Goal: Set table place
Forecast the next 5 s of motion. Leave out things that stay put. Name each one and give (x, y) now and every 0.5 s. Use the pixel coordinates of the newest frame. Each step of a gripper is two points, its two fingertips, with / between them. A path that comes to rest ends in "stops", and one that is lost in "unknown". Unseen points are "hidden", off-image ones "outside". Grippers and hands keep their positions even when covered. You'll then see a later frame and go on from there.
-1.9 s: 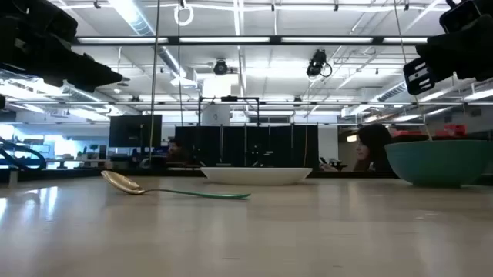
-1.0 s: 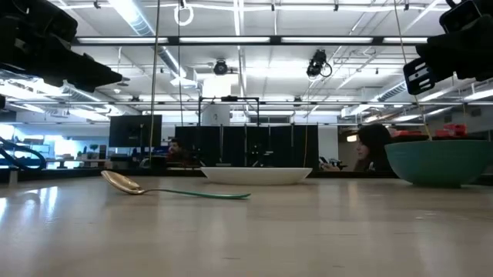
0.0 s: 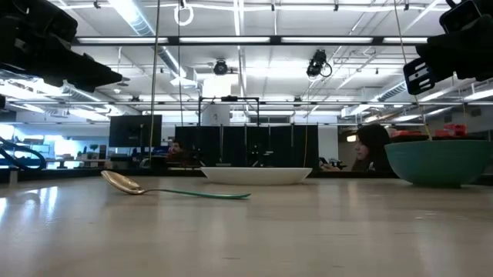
robot's left gripper: (121, 78)/(109, 72) (121, 78)/(109, 72) (121, 78)/(109, 72) (122, 74)/(111, 67) (122, 72)/(111, 66) (125, 53)/(114, 43) stops
robot's right gripper: (427, 45)/(416, 51) (427, 45)/(416, 51) (427, 45)/(416, 51) (430, 54)/(420, 62) (430, 54)/(420, 62) (420, 6)/(410, 14) outside outside (291, 81)/(295, 83) (265, 136)/(269, 139) (261, 155)/(265, 156)

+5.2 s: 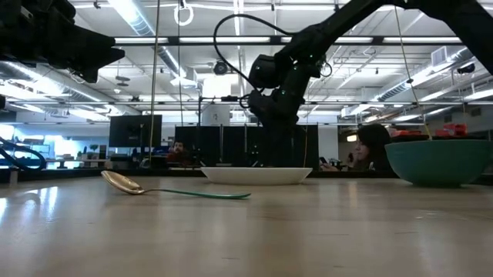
robot's right gripper: (263, 155)/(267, 157) (270, 176)/(273, 177) (272, 178)/(275, 179) (273, 181)/(276, 182) (272, 181)/(275, 182) (265, 125)/(268, 129) (314, 40)/(318, 43) (387, 76)/(392, 77) (450, 135)/(457, 134) (441, 128)/(448, 128) (442, 128)/(449, 128)

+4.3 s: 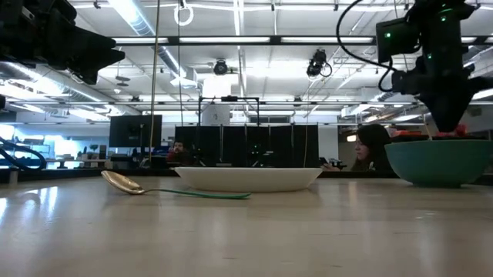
teal bowl: (439, 162) (439, 162) (439, 162) (439, 162) (439, 162) (439, 162) (429, 155) (379, 121) (324, 60) (265, 13) (239, 66)
robot's right gripper: (443, 133)/(450, 132) (441, 127)/(448, 127) (449, 136)/(459, 136) (444, 142)/(456, 142) (444, 151)/(455, 150) (445, 158)/(456, 155) (446, 158)/(450, 157) (419, 141)/(419, 141) (334, 53)/(334, 54) (271, 12)/(271, 13) (258, 88)/(258, 89)

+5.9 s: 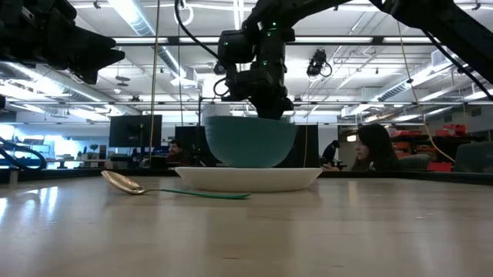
teal bowl: (250, 142) (248, 146) (250, 149) (251, 153) (247, 154) stops
robot's right gripper: (265, 138)/(265, 138) (263, 140)/(263, 140) (263, 144)/(263, 144) (264, 149)/(264, 149) (261, 149)/(263, 149) (261, 148)/(263, 150) (261, 148)/(263, 150) (262, 145)/(264, 146) (261, 126)/(264, 128) (252, 10)/(253, 16) outside

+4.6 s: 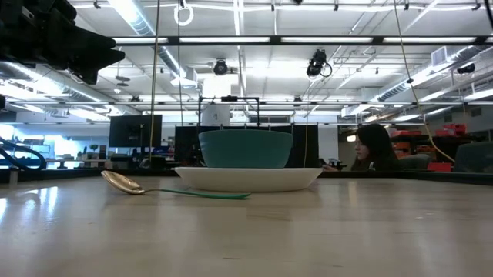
robot's left gripper: (124, 56)/(115, 44) (124, 55)/(115, 44) (124, 56)/(115, 44) (124, 56)/(115, 44) (124, 54)/(115, 43) outside outside outside outside/(12, 74) outside outside
robot's right gripper: outside outside (354, 49)/(354, 54) (352, 88)/(352, 92) (353, 92)/(353, 96) stops

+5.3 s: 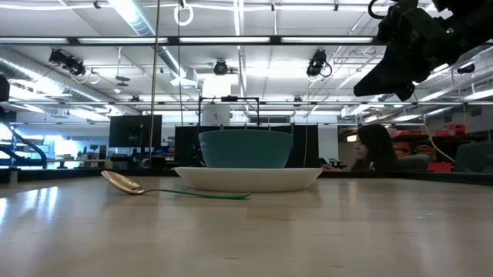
fork with peach handle: hidden hidden hidden hidden hidden (32, 45) (89, 73) (112, 116) (121, 140) (129, 158) (133, 169)
robot's left gripper: outside outside outside outside outside (15, 54)/(22, 54) (103, 80)/(107, 81) (129, 120)/(133, 121) (140, 167)/(145, 167) (147, 170)/(152, 169) (141, 171)/(146, 170)

